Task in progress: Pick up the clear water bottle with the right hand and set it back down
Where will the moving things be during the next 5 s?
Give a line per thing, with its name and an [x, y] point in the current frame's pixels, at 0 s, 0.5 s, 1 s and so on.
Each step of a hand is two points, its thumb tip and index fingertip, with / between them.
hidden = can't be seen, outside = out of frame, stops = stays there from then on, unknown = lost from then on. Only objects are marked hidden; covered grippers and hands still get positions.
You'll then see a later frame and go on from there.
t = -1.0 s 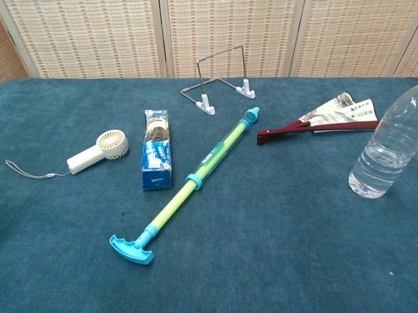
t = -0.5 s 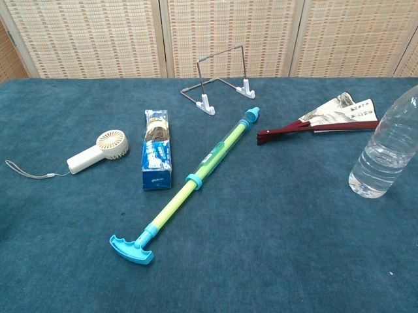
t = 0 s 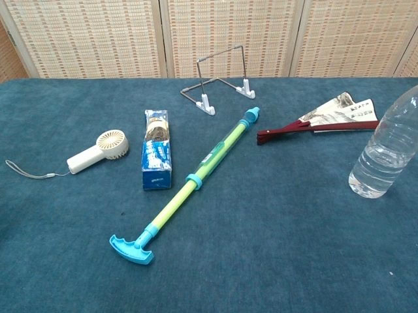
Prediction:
clear water bottle: [391, 144] [391, 144] [391, 144] [391, 145] [382, 127] [408, 115] [398, 119] [385, 121] [399, 115] [415, 112] [387, 132]
right hand: outside outside [401, 155]/[391, 96] [377, 151]/[370, 128] [377, 129]/[363, 113] [394, 137]/[385, 110] [381, 140]/[374, 116] [383, 120]/[368, 107] [388, 125]/[381, 106] [399, 137]/[393, 108] [387, 131]/[372, 117]

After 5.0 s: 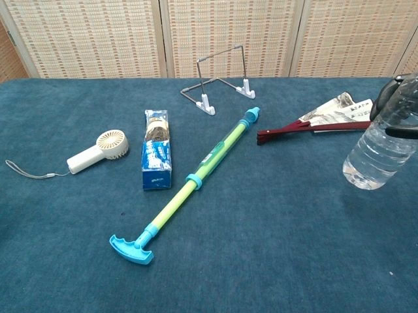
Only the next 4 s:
clear water bottle: [387, 132] [382, 127] [388, 119] [385, 107] [384, 118] [389, 137] [396, 143] [404, 150] [404, 150]
right hand: [387, 131]/[372, 117] [370, 138]/[359, 120] [371, 135]/[365, 114] [375, 117]/[366, 97] [374, 125]/[364, 108] [376, 144]/[369, 125] [389, 148]/[371, 108] [411, 137]/[396, 68] outside

